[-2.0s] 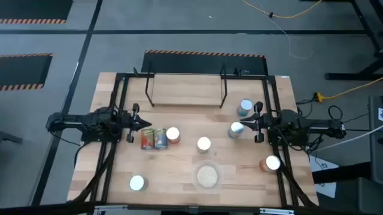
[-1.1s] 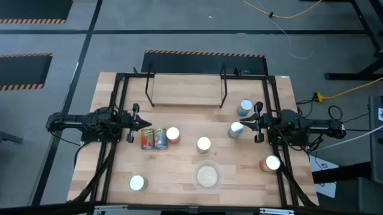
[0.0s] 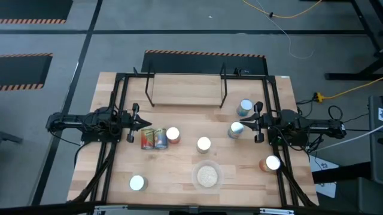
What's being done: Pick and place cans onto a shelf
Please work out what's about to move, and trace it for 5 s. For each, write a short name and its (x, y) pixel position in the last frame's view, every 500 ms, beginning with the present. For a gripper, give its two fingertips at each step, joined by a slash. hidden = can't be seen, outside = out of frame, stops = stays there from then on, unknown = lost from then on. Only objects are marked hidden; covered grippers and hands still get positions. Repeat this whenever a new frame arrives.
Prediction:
robot's left gripper: (151, 125)/(151, 125) (151, 125)/(151, 125) (152, 123)/(151, 126) (152, 122)/(151, 127) (152, 121)/(151, 129) (152, 119)/(151, 128) (152, 118)/(151, 127) (152, 116)/(151, 127) (149, 108)/(149, 119) (148, 103)/(148, 111) (147, 107)/(150, 112)

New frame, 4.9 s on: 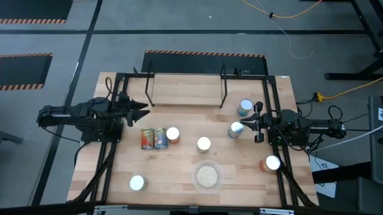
robot's left gripper: (148, 105)/(150, 111) (143, 124)/(149, 125) (135, 129)/(144, 130) (140, 130)/(149, 131) (142, 134)/(150, 135) (142, 134)/(151, 136) (142, 134)/(151, 136) (142, 133)/(151, 135) (143, 133)/(150, 134) (143, 132)/(151, 134) (145, 127)/(152, 128)

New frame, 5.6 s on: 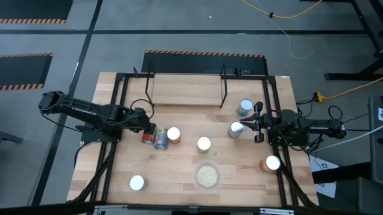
red and orange labeled can: (149, 133) (149, 133) (148, 133) (147, 133) (146, 134) (146, 134) (146, 134) (146, 134) (152, 131) (166, 116) (167, 93)
robot's left gripper: (145, 129)/(152, 131) (146, 129)/(152, 131) (144, 127)/(154, 130) (143, 126)/(154, 129) (143, 127)/(154, 131) (143, 127)/(153, 131) (143, 127)/(153, 131) (144, 126)/(154, 129) (154, 125)/(161, 128) (167, 104)/(171, 110) (164, 84)/(174, 90)

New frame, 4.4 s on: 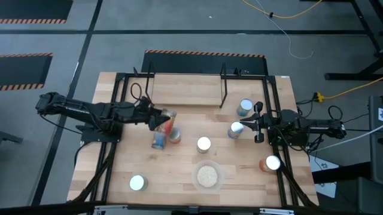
red and orange labeled can: (166, 122) (167, 94) (169, 86) (171, 81) stops
robot's left gripper: (167, 110)/(170, 116) (162, 85)/(171, 92) (166, 77)/(177, 82) (165, 75)/(176, 78) stops

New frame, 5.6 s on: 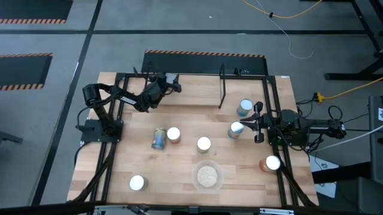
robot's left gripper: (167, 69)/(179, 73) (169, 67)/(180, 71) (172, 63)/(182, 70) (185, 57)/(195, 65) (175, 52)/(185, 62) (163, 58)/(172, 67) (164, 68)/(172, 76) (166, 70)/(173, 78) (167, 72)/(172, 77) (166, 71)/(169, 74) (163, 68)/(166, 71)

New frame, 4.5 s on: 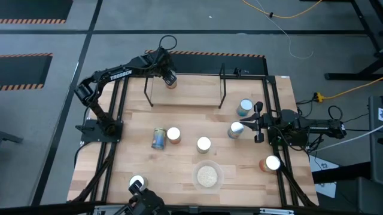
robot's left gripper: (166, 71)/(169, 74) (163, 68)/(166, 71) (163, 63)/(166, 66) (173, 62)/(176, 65) (182, 75)/(184, 79) (190, 105)/(192, 109) (182, 136)/(184, 141) (168, 165)/(172, 168) (167, 164)/(173, 168) (164, 161)/(173, 168) (161, 167)/(170, 173)

